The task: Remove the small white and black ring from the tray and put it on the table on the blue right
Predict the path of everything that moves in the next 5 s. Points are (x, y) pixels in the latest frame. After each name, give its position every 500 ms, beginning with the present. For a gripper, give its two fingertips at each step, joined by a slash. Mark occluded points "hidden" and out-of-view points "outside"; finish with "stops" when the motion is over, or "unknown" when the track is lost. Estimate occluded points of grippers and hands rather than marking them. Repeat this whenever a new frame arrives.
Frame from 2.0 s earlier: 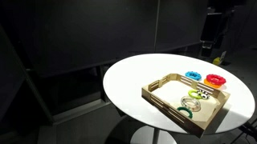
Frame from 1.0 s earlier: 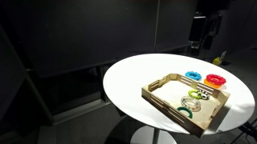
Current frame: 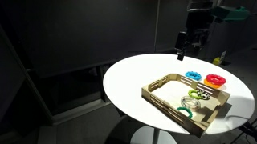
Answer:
gripper: (195, 57)/(181, 60) (196, 58)/(182, 62) (197, 60)/(183, 63) (200, 67)/(187, 71) (205, 79)/(193, 84) (210, 85)/(198, 90) (207, 87)/(195, 92) (205, 91)/(194, 96) (205, 94)/(194, 100) (205, 95)/(194, 102) (203, 95)/(193, 102)

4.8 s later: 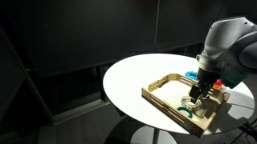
small black and white ring: (203, 94) (203, 94) (201, 94) (198, 91) (192, 89) (189, 85) (191, 76) (195, 70) (198, 74) (198, 78) (198, 78)
clear ring with beads: (191, 104) (191, 104) (190, 103) (190, 100) (183, 100) stops
lime green ring: (195, 94) (195, 94) (193, 93) (191, 92) stops
gripper: (204, 96)/(193, 102) (203, 95)/(193, 102) (200, 95)/(192, 101) (194, 93)/(190, 96) (189, 91)/(188, 92) (186, 87)/(185, 88) (185, 78)/(184, 79) (192, 71)/(191, 71) (199, 73)/(198, 73) (204, 73)/(197, 75) (206, 70)/(193, 73)

